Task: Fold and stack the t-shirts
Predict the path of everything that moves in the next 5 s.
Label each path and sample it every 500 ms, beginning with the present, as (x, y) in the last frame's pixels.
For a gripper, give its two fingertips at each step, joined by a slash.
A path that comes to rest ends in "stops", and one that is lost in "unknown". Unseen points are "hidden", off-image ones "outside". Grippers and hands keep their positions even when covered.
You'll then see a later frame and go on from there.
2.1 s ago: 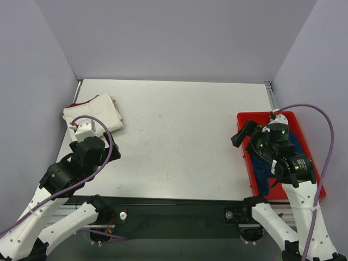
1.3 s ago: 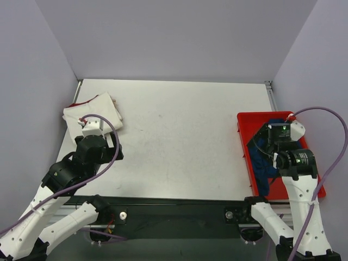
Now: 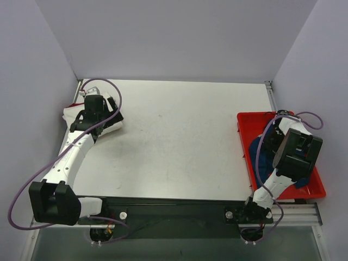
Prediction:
blue t-shirt with cartoon print: (277, 158) (253, 138) (209, 108) (180, 138) (184, 151) (184, 151) (184, 151) (186, 145) (185, 132) (176, 138) (184, 146)
left gripper: (97, 101)/(111, 97) (90, 115)/(104, 111) (79, 133)/(96, 127) (83, 139)/(102, 132) (110, 147)/(122, 138) (143, 155)/(147, 134) (145, 153)/(150, 138) (141, 134)/(142, 132) (112, 123)/(112, 120) (100, 129)/(102, 124) (119, 144)/(126, 133)
right gripper: (265, 146)/(276, 150) (249, 128)/(252, 130) (211, 101)/(214, 103) (201, 123)/(219, 134) (213, 162)/(227, 166) (200, 168)/(216, 169) (206, 161)/(218, 163) (221, 141)/(224, 143) (249, 106)/(251, 109) (248, 103)/(254, 106) (211, 121)/(228, 122)

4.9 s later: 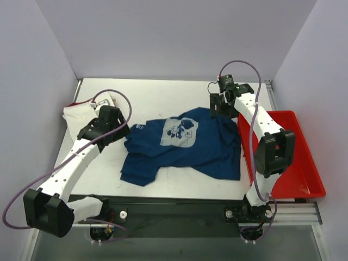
blue t-shirt with cartoon print: (184, 146) (184, 146) (184, 145) (184, 142) (184, 141) (184, 141) (184, 141) (184, 141) (182, 141) (176, 140) (174, 140)
left gripper: (120, 136)/(127, 126) (118, 170)/(125, 158) (126, 161)/(135, 150) (133, 151)/(145, 139) (130, 139)/(131, 120) (112, 170)/(123, 162) (112, 170)/(124, 163) (116, 166)/(124, 161) (117, 158)/(119, 157) (103, 148)/(105, 146) (101, 145)/(102, 144)
right gripper: (213, 116)/(229, 117) (205, 142)/(223, 145) (197, 153)/(215, 153) (194, 150)/(212, 151) (194, 146)/(213, 147) (195, 147)/(213, 147) (196, 148)/(214, 150) (196, 148)/(214, 150) (200, 153)/(217, 154) (211, 166)/(227, 168) (213, 179)/(227, 181)

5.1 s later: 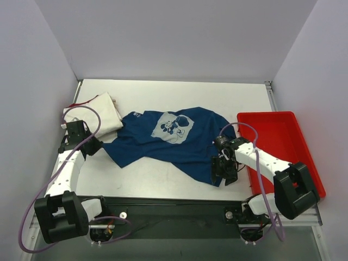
blue t-shirt with cartoon print: (174, 140) (174, 138) (172, 130) (173, 137) (174, 139) stops
left gripper: (101, 145)/(103, 144) (101, 133)/(102, 131) (95, 118)/(96, 116) (103, 138)/(104, 135) (107, 148)/(108, 146) (108, 150)/(109, 147) (108, 150)/(109, 147) (106, 149)/(107, 147) stops
right gripper: (213, 182)/(227, 184) (214, 172)/(216, 174) (230, 140)/(238, 141) (224, 164)/(239, 167) (209, 178)/(221, 181) (208, 178)/(216, 179) (207, 171)/(216, 173) (209, 167)/(216, 169) (212, 169)/(216, 170) (213, 180)/(221, 181) (214, 185)/(223, 187)

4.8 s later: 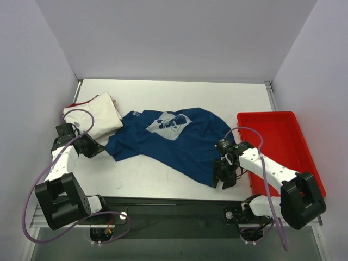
blue t-shirt with cartoon print: (175, 140) (175, 139) (174, 139) (172, 129) (168, 113) (166, 124) (173, 136) (176, 91) (174, 120) (176, 150) (183, 161)
left gripper: (104, 148)/(105, 146) (106, 148)/(107, 146) (108, 148)/(109, 146) (94, 124)/(94, 121) (69, 82)/(69, 79) (69, 51)/(69, 48) (107, 54)/(108, 51) (94, 42)/(95, 39) (96, 42)/(96, 39) (103, 49)/(109, 51) (130, 79)/(146, 97)
right gripper: (214, 187)/(224, 189) (213, 182)/(220, 183) (212, 177)/(216, 178) (229, 153)/(231, 154) (257, 114)/(259, 117) (265, 90)/(266, 93) (244, 86)/(246, 88) (252, 74)/(254, 77) (248, 77)/(250, 80) (237, 86)/(243, 90) (219, 105)/(233, 109)

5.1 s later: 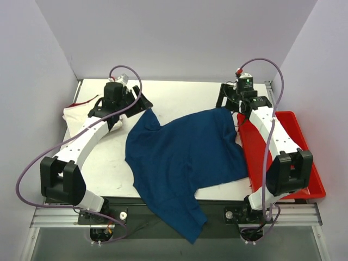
blue t-shirt with cartoon print: (182, 162) (182, 162) (179, 156) (175, 148) (175, 148) (175, 147) (175, 139) (175, 126) stops
left gripper: (136, 86)/(152, 105) (133, 153)/(151, 145) (132, 139)/(148, 133) (130, 122)/(147, 117) (129, 121)/(147, 116) (131, 146)/(149, 141) (133, 133)/(150, 129) (134, 116)/(150, 113) (124, 139)/(139, 135) (113, 161)/(128, 157) (111, 173)/(125, 168)
right gripper: (217, 107)/(232, 111) (207, 137)/(226, 142) (202, 140)/(223, 144) (200, 138)/(221, 141) (201, 141)/(222, 145) (203, 149)/(223, 152) (200, 143)/(220, 146) (197, 131)/(216, 134) (198, 135)/(217, 139) (199, 139)/(218, 144) (199, 142)/(219, 147)

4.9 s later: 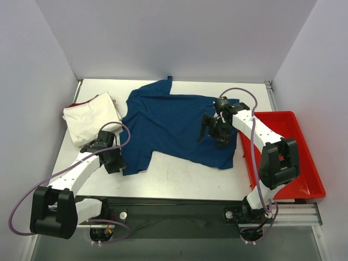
left gripper: (110, 173)/(125, 168) (118, 173)/(125, 171) (117, 167)/(119, 165) (111, 164)/(113, 162) stops
right gripper: (199, 141)/(219, 147) (201, 143)/(220, 148) (211, 155)/(230, 161) (222, 167)/(238, 173) (227, 165)/(240, 171) (228, 165)/(235, 168) (230, 166)/(242, 171) (226, 168)/(235, 172) (232, 165)/(236, 167) (230, 169)/(241, 174) (228, 173)/(236, 176)

